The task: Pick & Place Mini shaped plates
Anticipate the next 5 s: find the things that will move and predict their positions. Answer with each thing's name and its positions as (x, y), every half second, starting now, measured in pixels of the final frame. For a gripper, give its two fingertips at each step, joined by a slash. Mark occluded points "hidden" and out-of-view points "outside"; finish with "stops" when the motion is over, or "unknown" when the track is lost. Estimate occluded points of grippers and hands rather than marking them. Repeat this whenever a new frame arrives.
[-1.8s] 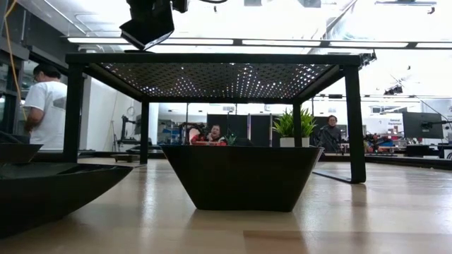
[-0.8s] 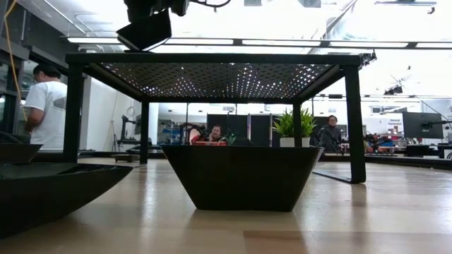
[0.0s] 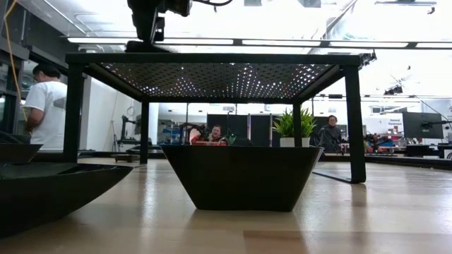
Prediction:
robot's left gripper: (151, 37)/(150, 34) (151, 40)/(151, 35) (165, 17)/(163, 13) outside outside outside outside outside outside outside outside
robot's right gripper: outside outside outside outside outside outside/(341, 16) (349, 30)/(347, 57) (348, 68)/(345, 89) (346, 77)/(341, 88) stops

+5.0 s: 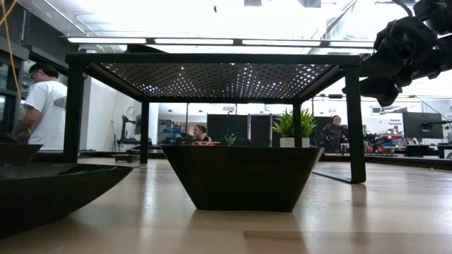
small shallow black dish: (124, 158) (124, 158) (124, 158) (124, 158) (124, 158) (124, 158) (124, 158) (124, 158) (125, 158) (125, 158) (134, 149)
robot's left gripper: outside (174, 45)/(175, 43) (141, 99)/(143, 97) (122, 125)/(127, 122) (118, 140)/(127, 136) (118, 151)/(128, 147) (121, 151)/(128, 148) (123, 150)/(129, 148) (122, 150)/(128, 148) (124, 150)/(125, 149) (129, 144)/(129, 144)

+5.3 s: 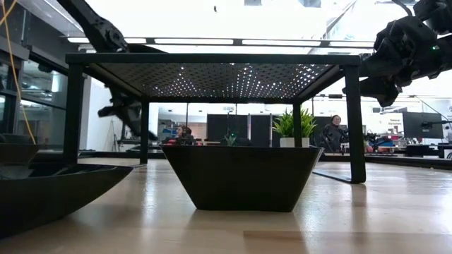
small shallow black dish: (148, 135) (167, 103) hidden hidden (229, 48) (239, 29) (272, 24) (279, 30) (280, 36) (282, 39) (279, 46)
robot's left gripper: (141, 126)/(141, 126) (160, 95)/(160, 95) (181, 81)/(181, 81) (201, 66)/(201, 66) (218, 43)/(218, 43) (227, 23)/(227, 23) (259, 17)/(259, 16) (261, 6)/(261, 5) (266, 24)/(266, 24) (264, 28)/(264, 28) (260, 35)/(262, 33)

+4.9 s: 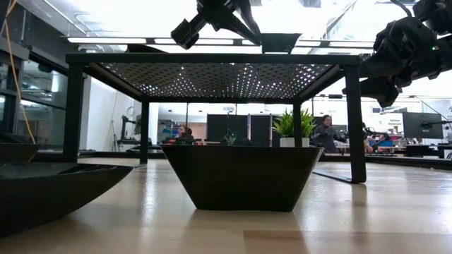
small shallow black dish: (279, 43) (280, 54) (282, 58) stops
robot's left gripper: (260, 33)/(261, 33) (257, 40)/(265, 32) (257, 39)/(265, 31) (254, 14)/(261, 5) (240, 9)/(243, 2) (220, 35)/(220, 31) (205, 57)/(202, 57) (201, 80)/(200, 79) (204, 112)/(206, 110) (215, 114)/(218, 111) (210, 122)/(219, 116)

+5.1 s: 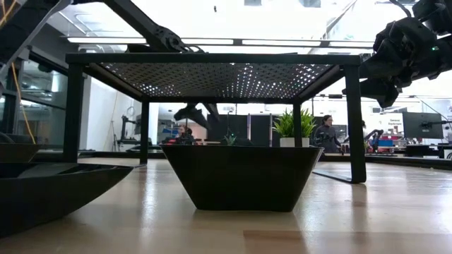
black square mini bowl: hidden hidden hidden hidden hidden hidden hidden hidden (230, 150) (211, 112) (192, 74)
robot's left gripper: (211, 122)/(220, 115) (204, 123)/(214, 117) (204, 136)/(215, 130) (204, 145)/(215, 140) (206, 145)/(217, 140) (206, 145)/(217, 141) (207, 151)/(218, 147) (211, 149)/(218, 146) (216, 136)/(216, 136) (215, 100)/(215, 100) (194, 60)/(194, 60)

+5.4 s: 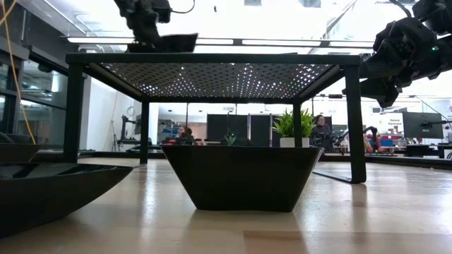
black square mini bowl: (177, 44) (163, 32) (149, 19) (146, 22) (149, 36) (152, 49) (150, 50) stops
robot's left gripper: (164, 43)/(164, 43) (140, 26)/(140, 26) (128, 11)/(128, 11) (128, 10)/(128, 10) (134, 32)/(134, 32) (135, 34)/(135, 34) (138, 34)/(138, 33) (138, 37)/(140, 32) (115, 32)/(114, 29) (87, 41)/(83, 39) (66, 47)/(59, 44)

